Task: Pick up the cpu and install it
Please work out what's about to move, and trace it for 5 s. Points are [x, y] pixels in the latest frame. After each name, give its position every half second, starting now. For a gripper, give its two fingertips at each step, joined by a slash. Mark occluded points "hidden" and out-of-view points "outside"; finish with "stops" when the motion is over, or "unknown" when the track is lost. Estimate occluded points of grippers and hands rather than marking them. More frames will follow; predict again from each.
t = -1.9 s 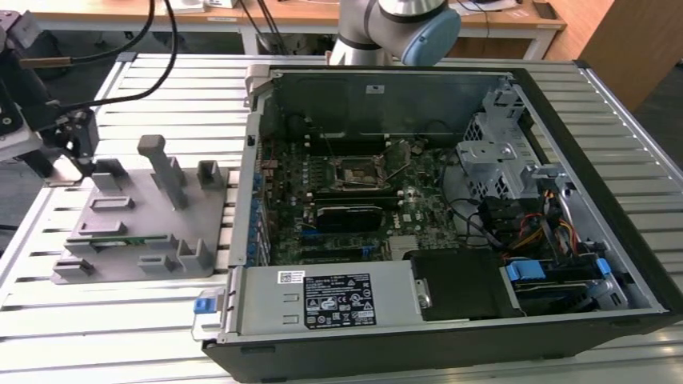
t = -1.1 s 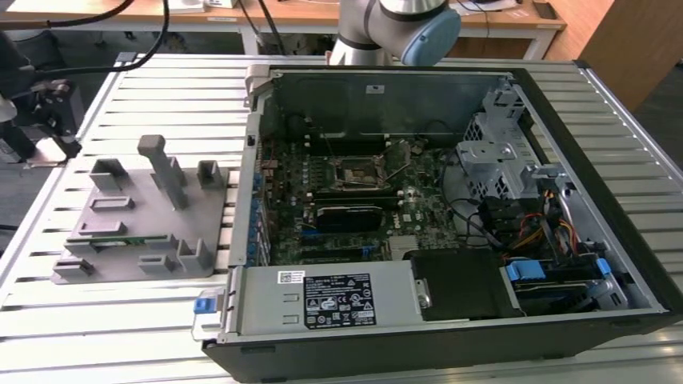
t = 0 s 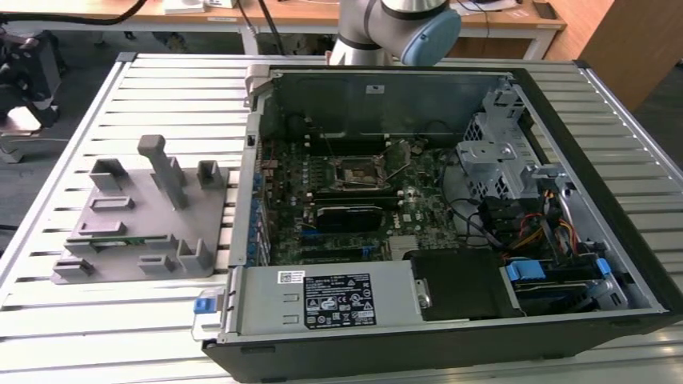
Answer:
square silver CPU chip: [21, 121] [29, 118] [42, 118] [60, 118] [65, 118] [71, 117] [77, 116] [82, 115] [100, 115] [117, 114] [121, 112]
gripper: [55, 129]/[13, 129] [60, 125]/[18, 125] [79, 126]/[37, 125] [93, 127]/[51, 126] [94, 127]/[52, 126] [91, 123]/[49, 122] [97, 122]/[55, 122] [113, 122]/[71, 122] [131, 122]/[90, 122] [148, 122]/[108, 122] [149, 119]/[108, 118]

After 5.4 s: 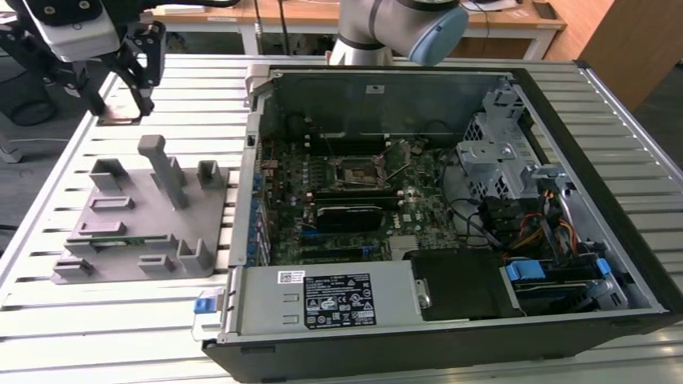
square silver CPU chip: [121, 110] [137, 110] [153, 110] [169, 110] [185, 110] [205, 110] [226, 110] [247, 111] [268, 111] [286, 110] [299, 107]
gripper: [150, 118]/[109, 117] [164, 118]/[123, 117] [179, 118]/[139, 117] [191, 118]/[151, 117] [212, 118]/[172, 117] [231, 118]/[192, 118] [251, 119]/[213, 118] [271, 119]/[233, 118] [290, 119]/[252, 118] [308, 118]/[271, 118] [321, 116]/[285, 115]

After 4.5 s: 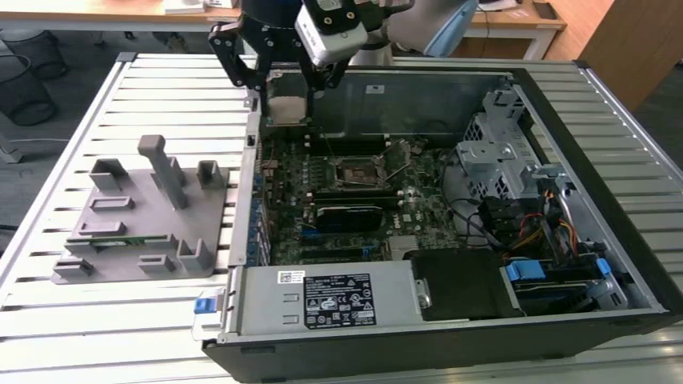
square silver CPU chip: [286, 110] [299, 107] [312, 105] [326, 102] [342, 101] [358, 101] [371, 100] [376, 100] stops
gripper: [308, 118]/[271, 118] [321, 116]/[285, 115] [331, 112]/[296, 111] [344, 110]/[309, 109] [359, 109]/[325, 109] [374, 109]/[341, 108] [388, 108]/[355, 107] [391, 108]/[358, 107] stops

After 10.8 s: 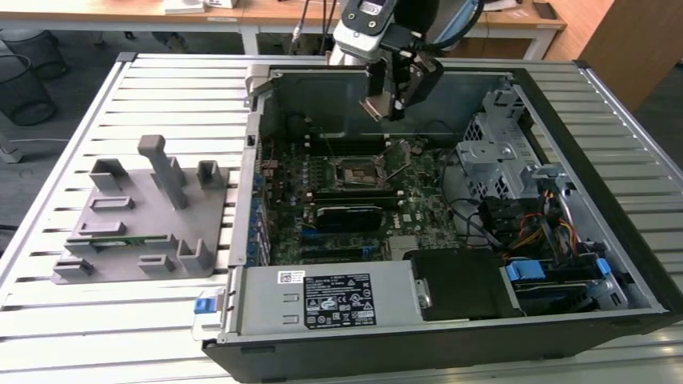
square silver CPU chip: [381, 107] [381, 109] [382, 110] [382, 112] [382, 114] [382, 117] [381, 118] [379, 120] [376, 122] [374, 124] [371, 127]
gripper: [393, 123]/[375, 103] [392, 125]/[378, 104] [391, 128]/[380, 106] [390, 130]/[381, 108] [389, 133]/[381, 111] [389, 135]/[381, 113] [387, 135]/[380, 114] [386, 137]/[379, 116] [381, 142]/[375, 120] [380, 144]/[374, 123] [376, 145]/[370, 124]

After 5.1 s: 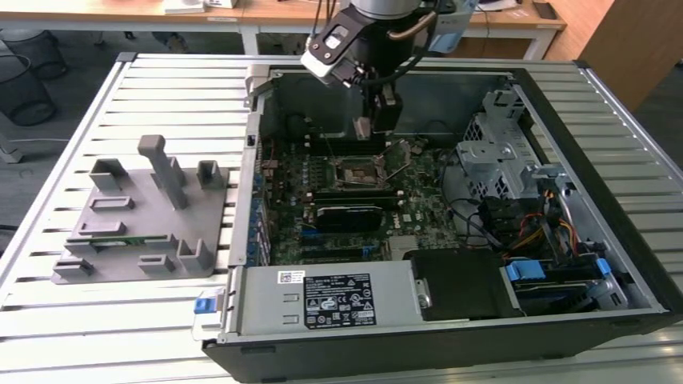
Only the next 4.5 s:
square silver CPU chip: [370, 127] [369, 128] [368, 130] [367, 132] [367, 136] [366, 140] [365, 142] stops
gripper: [375, 145]/[369, 124] [373, 145]/[368, 124] [372, 148]/[367, 127] [371, 150]/[366, 130] [371, 153]/[366, 133] [370, 157]/[365, 137] [370, 160]/[365, 139] [369, 162]/[364, 142] stops

